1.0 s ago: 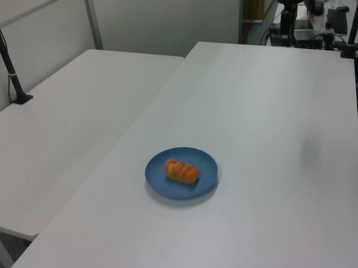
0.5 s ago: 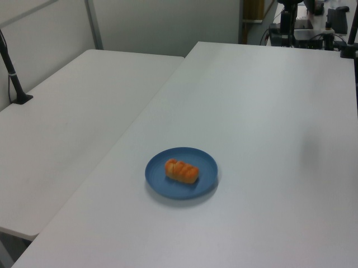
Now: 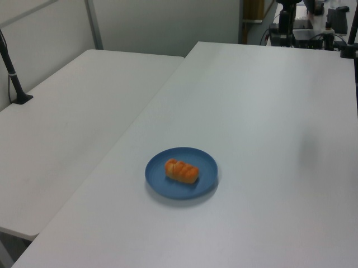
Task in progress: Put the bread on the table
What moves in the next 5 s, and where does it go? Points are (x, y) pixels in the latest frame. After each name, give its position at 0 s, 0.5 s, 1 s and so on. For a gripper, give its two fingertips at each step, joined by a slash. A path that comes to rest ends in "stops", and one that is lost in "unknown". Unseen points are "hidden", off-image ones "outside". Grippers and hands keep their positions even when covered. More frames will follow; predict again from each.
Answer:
golden bread roll: (182, 171) (182, 171) (182, 171) (182, 171) (182, 171) (182, 171) (181, 171) (179, 166) (176, 144) (182, 116) (194, 94)
gripper: (289, 35)/(283, 46) (267, 43)/(257, 54) (239, 67)/(227, 78) (212, 110)/(197, 123) (196, 149)/(181, 164) (189, 161)/(175, 176) (187, 167)/(176, 178) (181, 168)/(176, 174) (179, 142)/(174, 146) (184, 115)/(179, 119) (196, 93)/(191, 98)

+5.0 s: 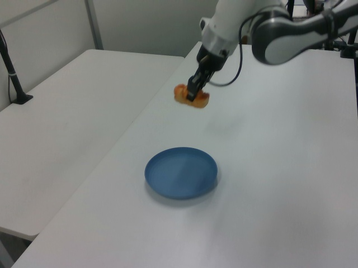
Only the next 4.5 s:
golden bread roll: (191, 96) (234, 61) (272, 50) (298, 52) (306, 65) (305, 77) stops
gripper: (194, 96)/(189, 100) (236, 59)/(234, 63) (274, 46)/(274, 50) (304, 49)/(304, 53) (306, 64)/(306, 68) (307, 74)/(306, 80) (309, 67)/(308, 79) (298, 50)/(296, 60) (270, 53)/(265, 64) (264, 52)/(259, 65)

